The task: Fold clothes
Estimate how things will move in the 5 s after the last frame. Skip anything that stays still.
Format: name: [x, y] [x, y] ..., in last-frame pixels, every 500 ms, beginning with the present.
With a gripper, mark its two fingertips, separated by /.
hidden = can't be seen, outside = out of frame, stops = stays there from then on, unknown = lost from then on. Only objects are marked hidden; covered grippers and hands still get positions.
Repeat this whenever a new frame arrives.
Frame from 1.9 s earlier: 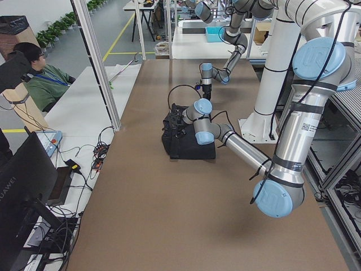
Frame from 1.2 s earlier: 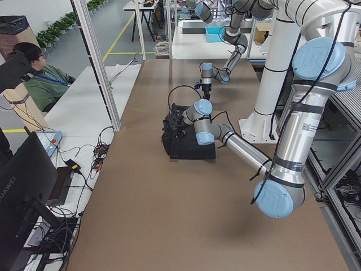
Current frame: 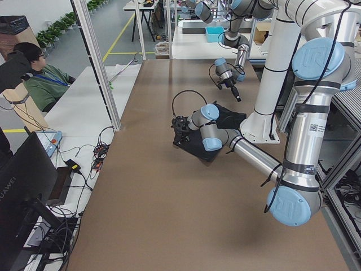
black garment: [207, 130] [207, 130] [207, 130] [207, 130] [207, 130] [207, 130] [207, 130] [206, 130] [205, 128] [202, 127] [195, 126]
left gripper: [180, 143]/[189, 139] [193, 144]/[202, 141] [205, 147]/[214, 143] [209, 155]/[217, 151] [213, 163]/[220, 159] [214, 165]/[220, 161] [213, 165]/[220, 162] [211, 160]/[216, 158] [208, 155]/[211, 153] [199, 147]/[201, 146] [175, 135]/[177, 134]
right gripper: [238, 102]/[241, 100] [224, 96]/[227, 94] [212, 91]/[214, 89] [211, 90]/[213, 89] [210, 89]/[212, 88] [210, 89]/[211, 88] [209, 89]/[211, 88] [209, 89]/[210, 87] [208, 88]/[210, 87] stops

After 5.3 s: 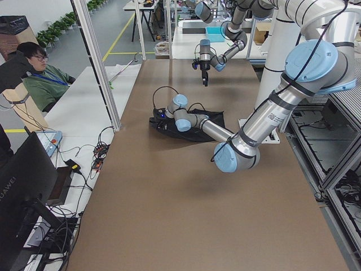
left gripper: [159, 128]/[161, 126] [156, 126]/[159, 124] [153, 125]/[158, 122] [150, 124]/[156, 119] [150, 126]/[157, 121] [151, 127]/[158, 122] stops
right gripper: [205, 86]/[207, 85] [199, 88]/[201, 87] [193, 90]/[195, 89] [187, 92]/[189, 90] [183, 100]/[184, 98] [178, 108]/[180, 106] [180, 111]/[182, 109] [182, 114]/[184, 111] stops

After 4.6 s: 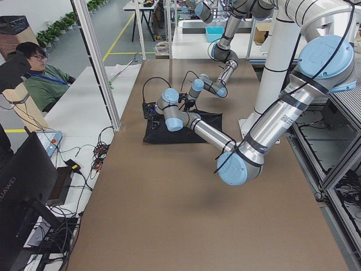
left gripper: [152, 129]/[159, 124] [153, 128]/[160, 123] [154, 127]/[161, 121] [155, 126]/[162, 121] stops
right gripper: [184, 113]/[186, 112] [183, 111]/[185, 110] [183, 108]/[184, 107] [182, 107]/[184, 106] [182, 109]/[184, 108] [182, 111]/[184, 109] [179, 107]/[181, 106] [176, 103]/[178, 102] [175, 103]/[177, 101] [172, 105]/[174, 103] [169, 107]/[171, 106]

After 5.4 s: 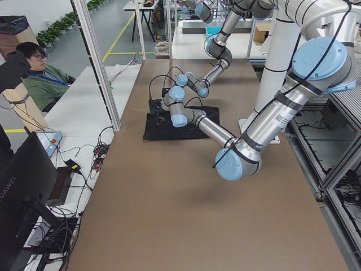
right gripper: [167, 110]/[169, 108] [164, 105]/[166, 104] [161, 101]/[163, 100] [168, 97]/[169, 96] [180, 94]/[181, 92] [187, 97]/[188, 95] [192, 103]/[193, 101] [197, 108]/[199, 106] [198, 108]/[200, 106] [199, 106]/[201, 104] [200, 105]/[203, 103]

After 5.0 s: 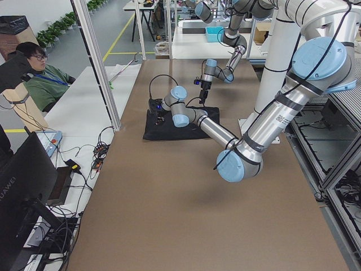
left gripper: [157, 124]/[164, 120] [156, 124]/[164, 120] [156, 125]/[164, 120] [156, 125]/[164, 120] [156, 126]/[164, 121] [163, 124]/[171, 119] [174, 121]/[181, 116] [186, 121]/[193, 118] [202, 129]/[210, 126] [216, 136]/[223, 133] [223, 142]/[229, 138]
right gripper: [200, 104]/[202, 103] [203, 107]/[205, 105] [207, 109]/[208, 107] [209, 110]/[210, 109] [209, 112]/[210, 111] [209, 111]/[211, 110] [210, 109]/[212, 108] stops

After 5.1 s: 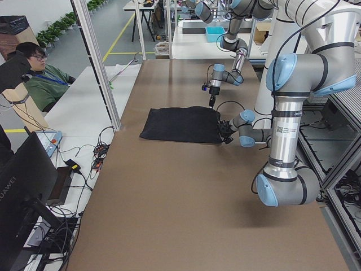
black garment: [182, 125] [182, 125] [182, 125] [182, 125] [185, 125] [188, 124] [190, 124] [186, 124] [183, 124] stops
left gripper: [224, 143]/[230, 139] [223, 141]/[228, 138] [222, 139]/[225, 137] [221, 137]/[224, 136] [222, 130]/[224, 129] [223, 123]/[225, 122] [223, 118]/[225, 116] [209, 119]/[211, 118] [197, 120]/[200, 119] [193, 121]/[196, 120] [191, 123]/[193, 121]
right gripper: [210, 108]/[212, 107] [210, 108]/[212, 107] [210, 108]/[212, 107] [211, 108]/[213, 106] [214, 105]/[215, 104] [216, 103]/[218, 102] [218, 101]/[220, 100] [209, 99]/[210, 99] [200, 98]/[201, 97] [193, 99]/[195, 99] [189, 100]/[191, 99]

